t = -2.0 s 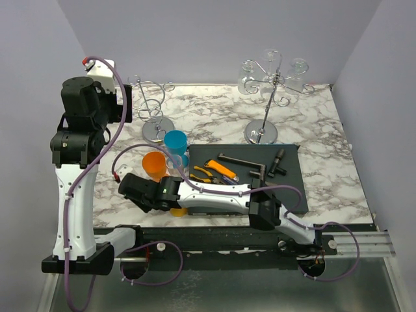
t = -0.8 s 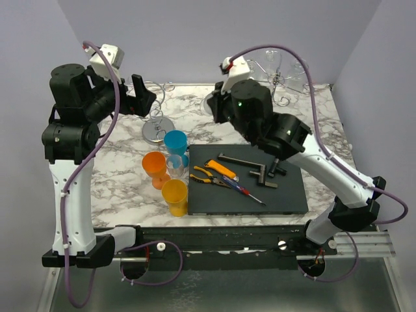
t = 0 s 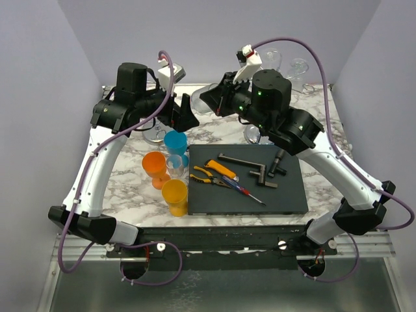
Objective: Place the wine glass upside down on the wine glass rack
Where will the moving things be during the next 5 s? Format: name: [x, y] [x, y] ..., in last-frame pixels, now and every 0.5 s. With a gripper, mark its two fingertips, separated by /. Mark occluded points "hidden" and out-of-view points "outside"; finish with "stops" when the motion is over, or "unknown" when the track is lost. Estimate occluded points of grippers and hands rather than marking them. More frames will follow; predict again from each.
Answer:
short clear wine glass: [203, 99] [205, 107] [204, 102] [201, 102] [200, 117] [203, 132] [203, 132] [244, 135] [272, 122] [266, 125] [256, 121]
robot's left gripper: [182, 110]/[199, 122] [184, 106]/[197, 115] [191, 108]/[192, 108] [190, 99]/[190, 99] [186, 100]/[187, 101] [198, 112]/[198, 113] [199, 113]/[199, 118] [187, 98]/[199, 129] [182, 104]/[200, 126] [179, 111]/[198, 132] [180, 111]/[199, 132]
robot's right gripper: [203, 94]/[203, 94] [207, 103]/[207, 103] [203, 100]/[203, 100] [191, 112]/[204, 110] [202, 129]/[222, 124] [197, 148]/[213, 136] [198, 150]/[208, 140] [234, 145]/[248, 138] [259, 130]/[274, 127] [254, 137]/[266, 130] [246, 129]/[259, 123]

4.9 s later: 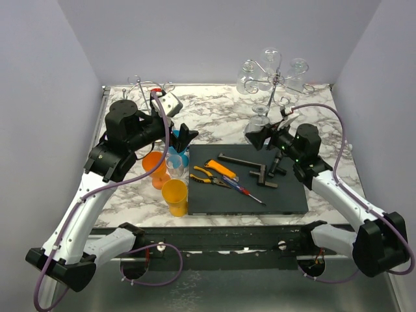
short clear wine glass: [258, 123] [250, 111] [254, 109] [256, 106] [256, 103] [257, 100] [253, 97] [253, 97] [253, 96] [249, 95] [246, 93]
robot's right gripper: [248, 133]/[261, 127] [239, 118]/[254, 114] [243, 110]/[259, 107] [244, 107]/[261, 106] [243, 103]/[260, 101] [245, 101]/[262, 101] [242, 99]/[259, 98] [242, 98]/[259, 99] [242, 97]/[259, 97] [238, 97]/[255, 97] [233, 96]/[251, 94]

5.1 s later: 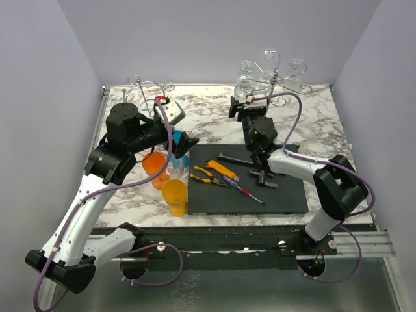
robot's left gripper: [184, 116]/[199, 139] [184, 116]/[199, 139] [184, 116]/[199, 139] [184, 116]/[200, 139] [181, 108]/[200, 127] [180, 109]/[199, 127] [194, 88]/[209, 102] [238, 89]/[245, 100] [281, 116]/[284, 130] [285, 118]/[284, 123] [280, 112]/[279, 118]
robot's right gripper: [233, 96]/[250, 94] [238, 102]/[256, 100] [240, 105]/[257, 104] [245, 105]/[268, 106] [263, 96]/[288, 98] [271, 71]/[298, 75] [310, 71]/[329, 78] [307, 85]/[319, 90] [310, 88]/[319, 92] [311, 87]/[317, 91] [309, 89]/[311, 90]

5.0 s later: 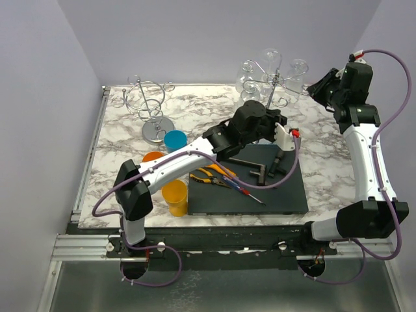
short clear wine glass: [249, 99] [249, 99] [248, 99] [247, 99] [246, 99] [246, 98] [246, 96] [246, 93] [246, 91] [246, 91] hidden
robot's left gripper: [280, 112]/[279, 118] [277, 88]/[279, 105] [284, 93]/[284, 108] [284, 103]/[282, 113] [284, 107]/[284, 108] [282, 107]/[282, 108] [279, 106]/[279, 107] [274, 103]/[274, 104] [270, 103]/[270, 106] [265, 82]/[269, 108] [247, 75]/[263, 103]
robot's right gripper: [309, 89]/[311, 90] [309, 89]/[310, 90] [308, 89]/[309, 90] [308, 89]/[309, 90] [308, 90]/[309, 90] [309, 92]/[310, 93] [310, 95]/[310, 96] [308, 97]/[308, 98] [305, 99]/[306, 99] [305, 99]/[305, 100] [310, 83]/[314, 86]

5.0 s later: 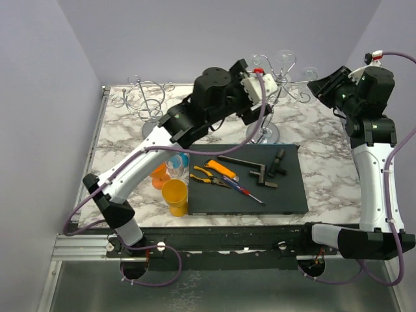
tall clear flute glass: [175, 166] [175, 166] [175, 166] [175, 166] [175, 166] [177, 162] [183, 151] [203, 124] [199, 112] [199, 118] [200, 123]
robot's left gripper: [248, 75]/[264, 103] [186, 68]/[210, 89] [119, 89]/[146, 97] [128, 113]/[153, 121] [127, 115]/[152, 123] [126, 118]/[152, 127] [133, 120]/[157, 129] [149, 122]/[169, 131] [165, 124]/[182, 131] [169, 121]/[182, 127] [175, 119]/[177, 120]
robot's right gripper: [310, 84]/[314, 87] [310, 67]/[322, 74] [196, 116]/[215, 111] [177, 157]/[191, 151] [178, 160]/[189, 154] [179, 159]/[181, 158] [190, 142]/[192, 141] [221, 115]/[223, 114] [218, 106]/[220, 105] [217, 115]/[219, 114] [213, 128]/[228, 122]

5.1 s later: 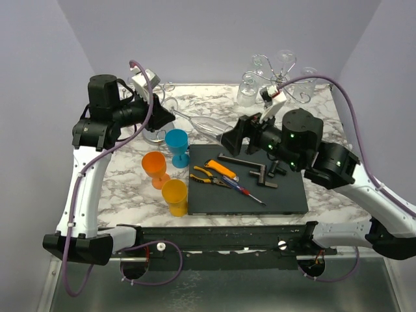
tall clear flute glass: [201, 124] [194, 143] [190, 153] [190, 154] [195, 151] [225, 140] [260, 133] [271, 120] [273, 113] [273, 111] [273, 106]
robot's left gripper: [174, 115]/[175, 116] [170, 110]/[172, 113] [174, 116]/[175, 119] [176, 118]/[176, 121] [177, 118]/[177, 121] [172, 102]/[180, 133] [171, 106]/[183, 136] [171, 106]/[184, 136] stops
robot's right gripper: [218, 135]/[236, 127] [222, 150]/[241, 138] [196, 171]/[209, 154] [189, 175]/[201, 159] [188, 171]/[195, 163] [222, 153]/[234, 146] [260, 141]/[273, 138] [265, 132]/[278, 131] [266, 128]/[278, 128] [264, 126]/[276, 126] [258, 122]/[270, 122]

